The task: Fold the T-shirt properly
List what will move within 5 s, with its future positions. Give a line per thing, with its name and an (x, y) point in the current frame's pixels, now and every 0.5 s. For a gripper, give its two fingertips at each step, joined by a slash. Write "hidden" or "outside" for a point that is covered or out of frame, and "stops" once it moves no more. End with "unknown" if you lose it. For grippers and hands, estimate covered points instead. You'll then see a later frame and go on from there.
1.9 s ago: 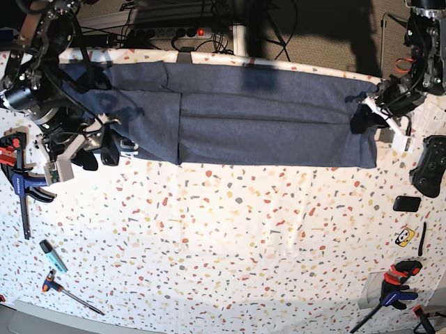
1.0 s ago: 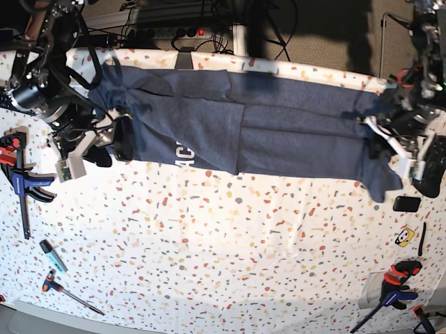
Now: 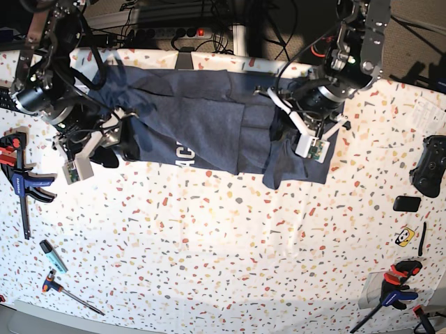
navy T-shirt with white lettering: (218, 122) (218, 122) (217, 122) (217, 122) (217, 122) (217, 122) (219, 122) (222, 122) (207, 125) (211, 130) (235, 131)
robot's left gripper: (275, 140)/(272, 138) (279, 150)/(260, 143) (281, 146)/(263, 140) (228, 154)/(211, 145) (288, 184)/(270, 178) (346, 159)/(330, 156) (348, 156)/(331, 153) (348, 156)/(331, 153) (349, 138)/(332, 134) (317, 120)/(301, 115) (299, 119)/(283, 113)
robot's right gripper: (143, 162)/(125, 172) (143, 165)/(125, 174) (142, 163)/(124, 172) (141, 164)/(123, 173) (113, 144)/(96, 154) (101, 127)/(87, 132) (117, 124)/(106, 126) (136, 124)/(135, 125) (103, 146)/(102, 146) (128, 152)/(127, 153) (248, 151)/(247, 152)

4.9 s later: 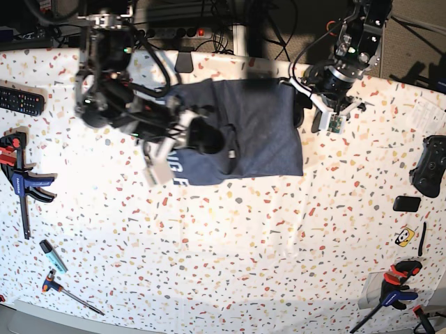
navy T-shirt with white lettering: (232, 131) (247, 134) (251, 130) (249, 129) (247, 129) (248, 131) (248, 131) (248, 131) (248, 131) (248, 131) (244, 131)
robot's left gripper: (299, 119)/(283, 113) (299, 119)/(283, 113) (318, 125)/(302, 120) (346, 150)/(333, 146) (276, 97)/(273, 95) (290, 104)/(287, 102) (288, 101)/(285, 100) (288, 101)/(285, 100) (288, 101)/(285, 100) (288, 101)/(285, 100) (298, 109)/(295, 108)
robot's right gripper: (224, 151)/(223, 152) (300, 148)/(298, 149) (325, 149)/(311, 163) (298, 192)/(284, 205) (233, 179)/(233, 179) (232, 178)/(232, 179) (233, 184)/(233, 184) (233, 185)/(233, 185) (233, 183)/(232, 184) (233, 183)/(232, 183) (218, 171)/(218, 171)

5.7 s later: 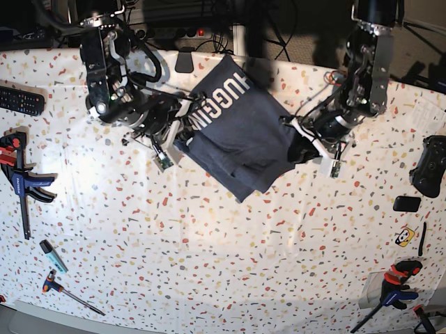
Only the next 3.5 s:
navy T-shirt with white lettering: (238, 130) (241, 141) (243, 146) stops
robot's left gripper: (293, 158)/(291, 158) (264, 188)/(261, 188) (274, 210)/(271, 209) (312, 189)/(312, 189) (371, 132)/(371, 132) (387, 47)/(387, 47) outside outside
robot's right gripper: (203, 135)/(202, 135) (231, 133)/(231, 133) (196, 151)/(195, 151) (153, 154)/(153, 154) (157, 109)/(157, 109) (162, 35)/(162, 36) outside outside

